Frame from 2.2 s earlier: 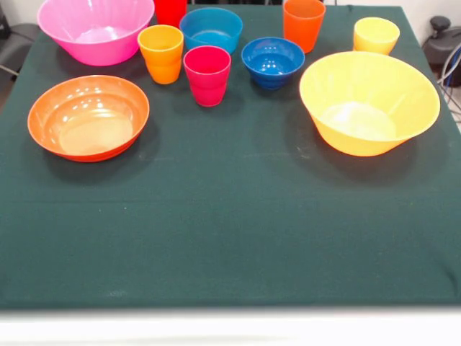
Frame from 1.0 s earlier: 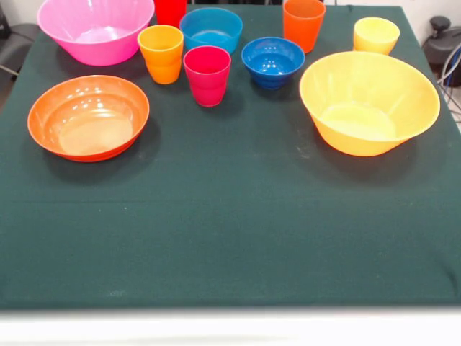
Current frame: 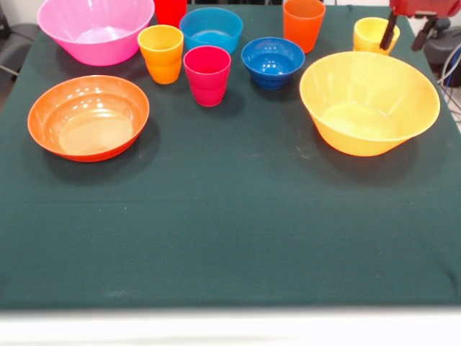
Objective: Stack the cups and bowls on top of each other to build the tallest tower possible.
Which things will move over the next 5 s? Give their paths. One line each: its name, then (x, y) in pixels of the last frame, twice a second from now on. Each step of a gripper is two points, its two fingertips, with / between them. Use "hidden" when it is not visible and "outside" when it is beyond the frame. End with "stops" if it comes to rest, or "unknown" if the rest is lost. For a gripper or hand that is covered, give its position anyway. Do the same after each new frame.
large yellow-orange bowl: (370, 103) (368, 108) (367, 113) (366, 121) (367, 123) (367, 126) (367, 129) (367, 129) (367, 129) (366, 128) (361, 125)
gripper: (413, 49)/(390, 48) (407, 64)/(383, 63) (404, 78)/(380, 77) (406, 88)/(382, 87) (412, 85)/(387, 84) (428, 63)/(401, 62) (424, 51)/(395, 49) (398, 55)/(368, 51) (372, 64)/(344, 60) (356, 88)/(329, 84) (352, 101)/(327, 98)

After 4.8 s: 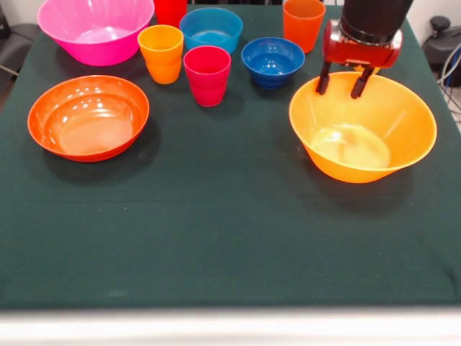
large yellow-orange bowl: (363, 126) (358, 124) (358, 124) (359, 127) (356, 129) (340, 131) (309, 136) (280, 142) (261, 148) stops
gripper: (352, 98)/(326, 95) (354, 101)/(329, 98) (355, 111)/(330, 108) (353, 142)/(328, 139) (351, 154)/(325, 150) (335, 154)/(309, 151) (305, 161)/(280, 157) (278, 168)/(251, 163) (264, 174)/(238, 169) stops

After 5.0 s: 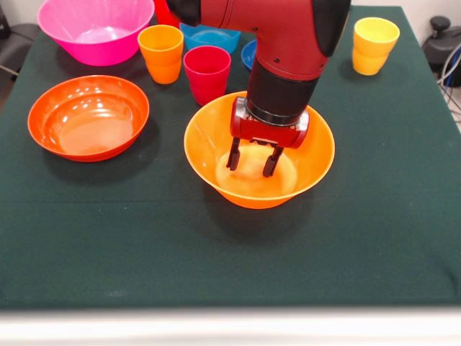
large yellow-orange bowl: (259, 149) (259, 149) (257, 152) (255, 153) (255, 153) (255, 154) (254, 158) (253, 167) (252, 171) (254, 167) (254, 164)
gripper: (264, 176)/(237, 170) (263, 176)/(237, 171) (262, 179)/(235, 173) (260, 180)/(233, 175) (260, 180)/(233, 176) (260, 181)/(233, 177) (259, 186)/(232, 181) (258, 196)/(230, 191) (257, 200)/(230, 195) (260, 190)/(232, 186) (263, 177)/(236, 173)

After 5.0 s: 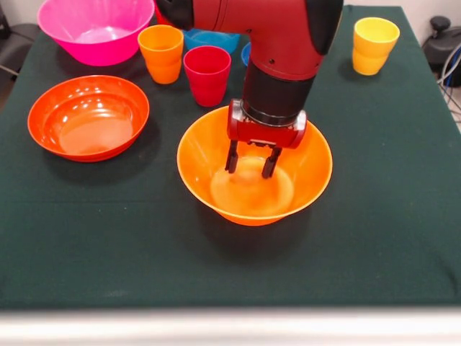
gripper: (263, 176)/(236, 172) (264, 162)/(237, 158) (269, 150)/(241, 145) (281, 111)/(252, 106) (299, 62)/(270, 58) (307, 51)/(281, 49) (314, 51)/(290, 50) (305, 54)/(282, 53) (277, 53)/(254, 52) (260, 53)/(236, 50) (254, 52)/(230, 50)

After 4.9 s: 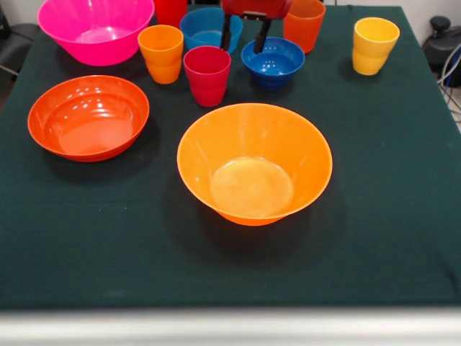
pink cup: (207, 75) (207, 75) (207, 75) (207, 75) (208, 75) (215, 76) (218, 74) (213, 70) (213, 68) (213, 44) (219, 32)
small dark blue bowl: (273, 62) (273, 62) (273, 62) (273, 62) (273, 62) (273, 62) (270, 62) (261, 63) (263, 63) (263, 59) (269, 49)
gripper: (255, 52)/(231, 50) (254, 55)/(230, 53) (245, 53)/(221, 50) (246, 47)/(221, 44) (255, 63)/(231, 62) (253, 69)/(230, 68) (248, 73)/(225, 73) (235, 75)/(232, 75) (237, 73)/(234, 73) (235, 47)/(235, 47) (244, 38)/(244, 38)

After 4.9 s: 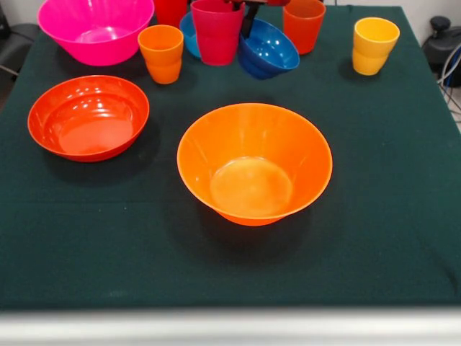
pink cup: (217, 31) (228, 34) (213, 76) (189, 100) (177, 91) (171, 84) stops
small dark blue bowl: (267, 49) (278, 51) (276, 69) (272, 81) stops
gripper: (241, 37)/(241, 37) (253, 40)/(253, 40) (274, 42)/(248, 41) (268, 42)/(268, 42) (263, 43)/(263, 43) (277, 43)/(251, 43) (264, 46)/(237, 45) (230, 59)/(203, 58) (208, 69)/(181, 69) (187, 72)/(159, 74) (174, 70)/(145, 74)

